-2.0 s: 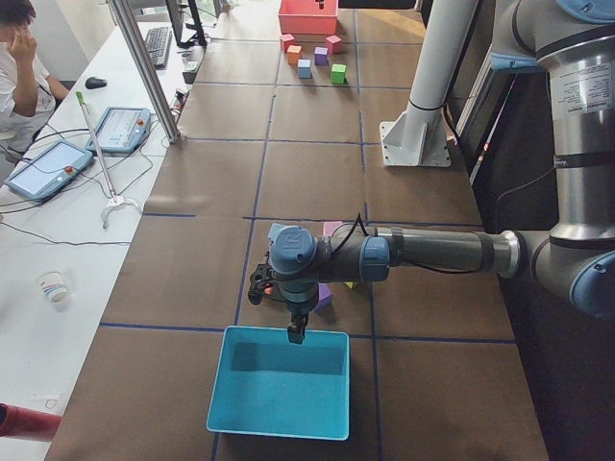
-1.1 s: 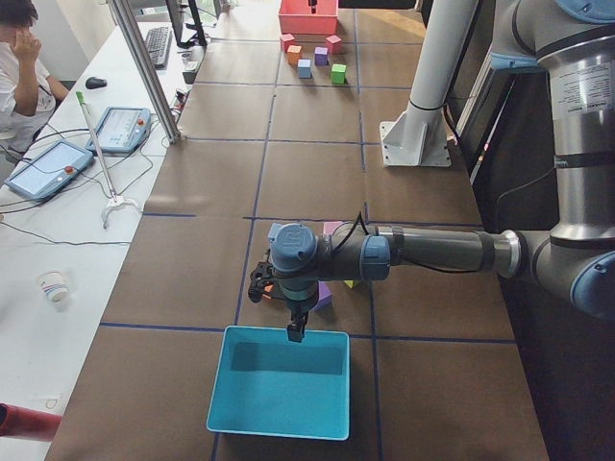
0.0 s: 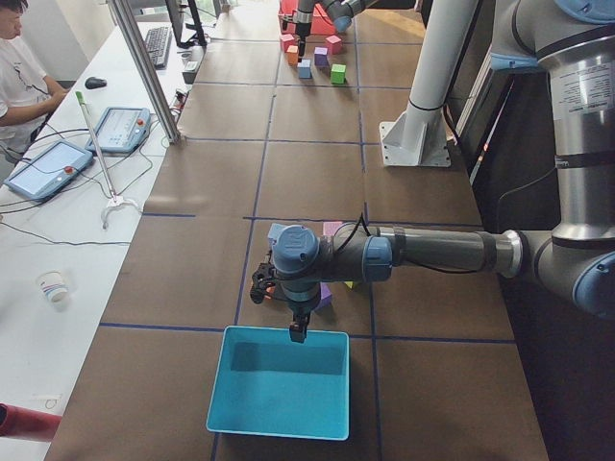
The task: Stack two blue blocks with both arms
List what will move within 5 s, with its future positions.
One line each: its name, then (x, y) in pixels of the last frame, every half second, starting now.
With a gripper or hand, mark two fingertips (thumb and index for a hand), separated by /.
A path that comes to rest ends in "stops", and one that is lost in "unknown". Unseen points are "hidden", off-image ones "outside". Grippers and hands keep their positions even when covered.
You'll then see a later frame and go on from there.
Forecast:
light blue block: (305, 68) (304, 69) (303, 70) (303, 71) (300, 93) (296, 116) (293, 138) stops
hand on the left: (65, 94)/(70, 94) (50, 106)/(56, 107) (35, 117)/(41, 120) (21, 129)/(26, 133) (20, 126)/(27, 131) (22, 121)/(29, 127) (23, 117)/(31, 123) stops
robot's left gripper: (303, 335)/(311, 301) (304, 336)/(312, 301) (305, 337)/(313, 303) (305, 338)/(313, 303) (304, 337)/(312, 303) (305, 337)/(313, 303) (305, 338)/(313, 304) (304, 337)/(312, 302) (290, 327)/(300, 294) (258, 305)/(272, 274) (252, 274)/(263, 245)
robot's right gripper: (299, 62)/(298, 53) (302, 67)/(301, 58) (305, 72)/(304, 63) (303, 75)/(302, 68) (294, 99)/(294, 92) (289, 136)/(290, 127) (293, 143)/(294, 134) (291, 142)/(292, 129) (275, 116)/(277, 104) (269, 59)/(266, 49) (294, 16)/(288, 8)

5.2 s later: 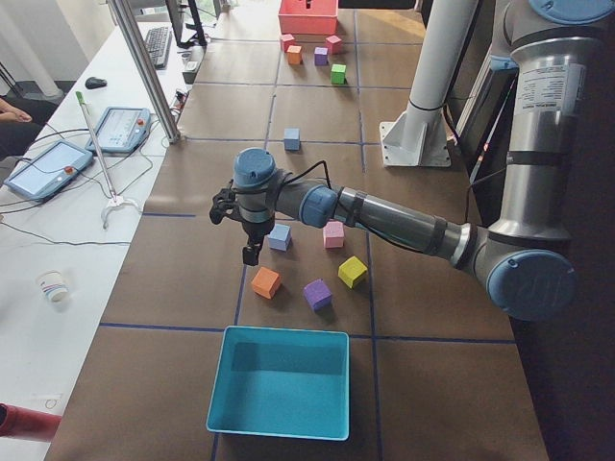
light blue block: (279, 236) (279, 236) (279, 236) (279, 236) (279, 234) (283, 197) (286, 160) (290, 124) stops
robot's left gripper: (255, 263)/(266, 235) (266, 242)/(274, 217) (273, 243)/(281, 221) (276, 244)/(284, 223) (276, 247)/(284, 227) (274, 222)/(279, 210) (278, 158)/(280, 147) (288, 131)/(289, 122) (291, 132)/(291, 123) (289, 134)/(291, 125) (285, 133)/(287, 118)
robot's right gripper: (307, 8)/(300, 0) (323, 4)/outside stops

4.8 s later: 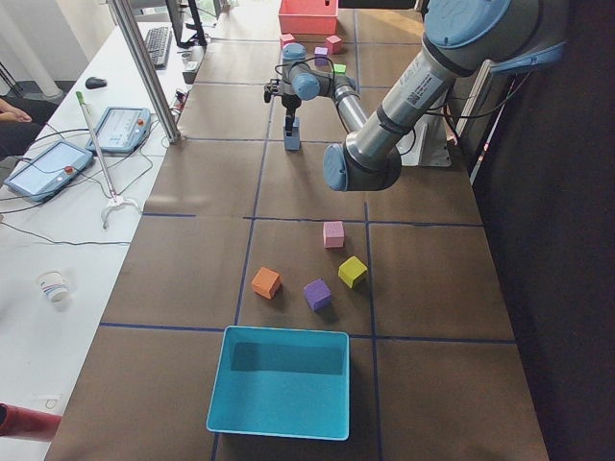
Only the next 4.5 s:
hand on the left: (24, 115)/(32, 120) (23, 115)/(31, 120) (21, 115)/(30, 120) (22, 101)/(30, 105) (25, 72)/(31, 73) (35, 69)/(41, 70) (53, 90)/(58, 93) (56, 95)/(62, 98) (57, 93)/(64, 95) (58, 89)/(67, 91)
hand on the right: outside outside outside (6, 82)/(11, 87) outside outside (62, 90)/(67, 95) stops
robot's left gripper: (288, 135)/(291, 122) (280, 133)/(282, 117) (268, 168)/(275, 150) (253, 249)/(268, 225) (287, 329)/(298, 296) (302, 358)/(309, 321) stops

